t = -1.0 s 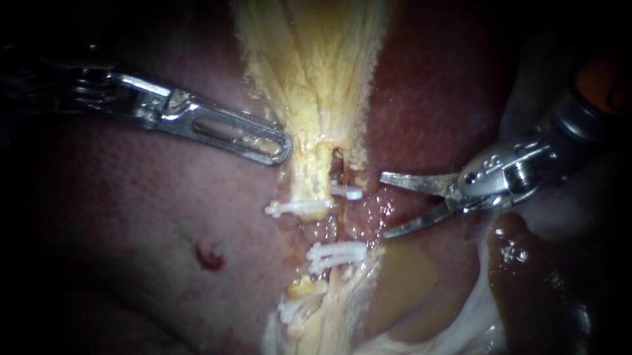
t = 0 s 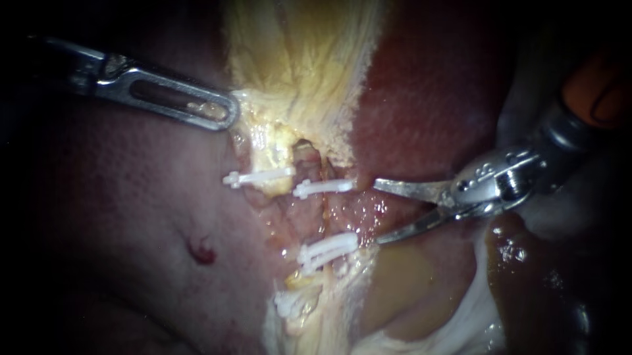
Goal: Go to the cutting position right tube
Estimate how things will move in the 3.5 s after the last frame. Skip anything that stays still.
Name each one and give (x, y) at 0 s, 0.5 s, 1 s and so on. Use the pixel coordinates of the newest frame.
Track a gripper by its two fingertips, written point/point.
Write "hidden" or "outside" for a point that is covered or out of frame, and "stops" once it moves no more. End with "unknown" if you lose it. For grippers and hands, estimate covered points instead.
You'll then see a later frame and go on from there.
thin tube with white clips: (327, 208) (327, 208) (327, 208) (327, 208) (326, 209) (323, 212) (321, 215) (319, 219)
right gripper (scissors): (374, 183)/(377, 242) (343, 193)/(343, 244) (327, 196)/(320, 240) (311, 199)/(308, 240) (290, 204)/(299, 246) (282, 212)/(299, 254) (277, 218)/(293, 261) (271, 228)/(291, 272)

